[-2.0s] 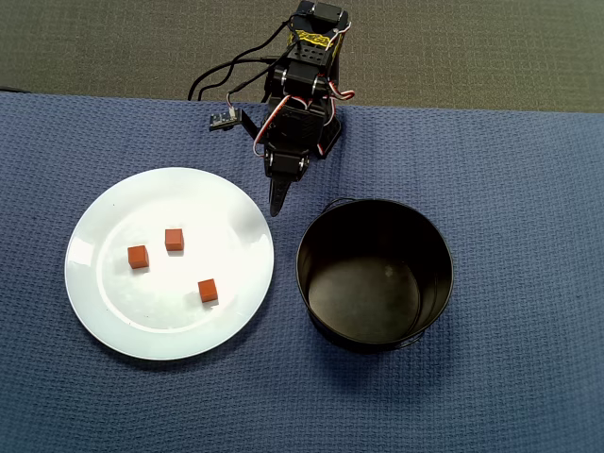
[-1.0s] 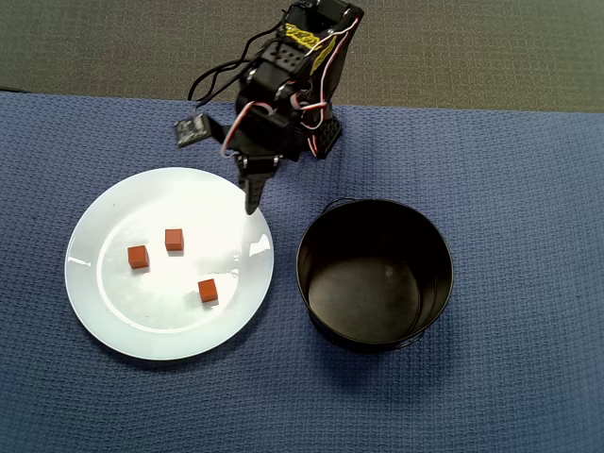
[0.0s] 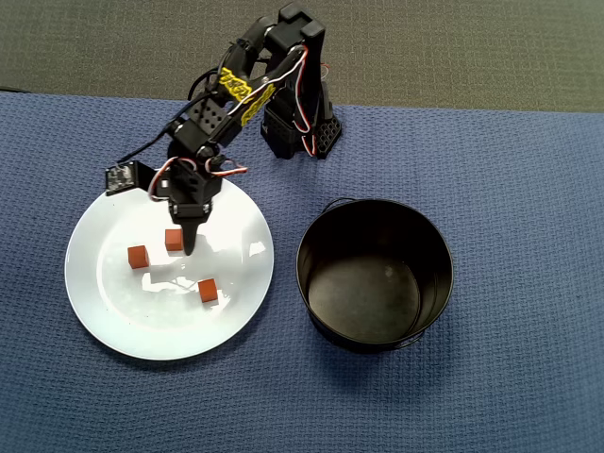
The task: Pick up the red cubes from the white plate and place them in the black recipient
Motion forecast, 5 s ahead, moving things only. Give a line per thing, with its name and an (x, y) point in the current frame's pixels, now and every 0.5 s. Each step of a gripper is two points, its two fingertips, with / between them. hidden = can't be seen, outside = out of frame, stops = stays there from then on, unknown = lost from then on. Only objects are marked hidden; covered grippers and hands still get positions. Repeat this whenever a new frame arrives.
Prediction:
red cube: (174, 240) (174, 240) (171, 230) (296, 251) (361, 268) (386, 283) (391, 286) stops
red cube: (208, 290) (208, 290) (208, 290) (208, 290) (208, 290) (208, 290) (208, 290) (208, 290) (205, 280) (202, 268) (311, 259)
gripper: (186, 227)/(187, 246) (173, 233)/(170, 249) (169, 228)/(168, 231) (270, 238)/(270, 240) (278, 246)/(281, 270) (204, 256)/(203, 276) (206, 273)/(210, 294) (209, 283)/(219, 302) (208, 284)/(215, 298) (201, 280)/(202, 283) (296, 246)/(297, 248)

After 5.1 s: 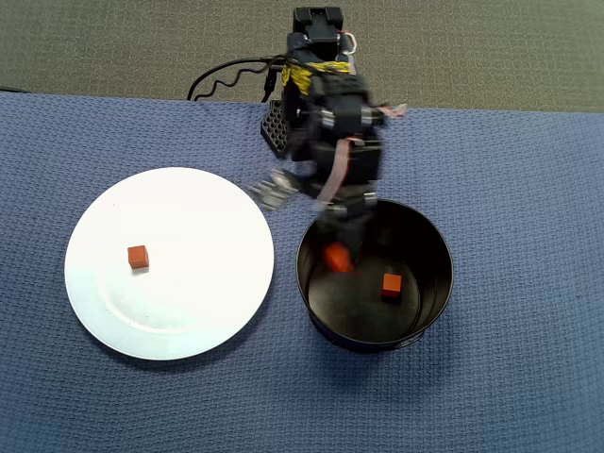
red cube: (391, 286) (412, 293) stops
red cube: (338, 257) (393, 269) stops
red cube: (138, 257) (138, 257) (138, 257) (138, 257) (138, 257) (138, 256) (136, 252) (141, 248) (196, 251) (314, 275) (385, 289)
gripper: (328, 246)/(335, 254) (219, 245)/(221, 267) (170, 230)/(170, 252) (158, 239)/(165, 259) (146, 248)/(151, 265) (134, 250)/(135, 258) (132, 249)/(133, 253) (131, 248)/(131, 250) (205, 252)/(205, 254) (346, 243)/(351, 253) (282, 223)/(283, 231)

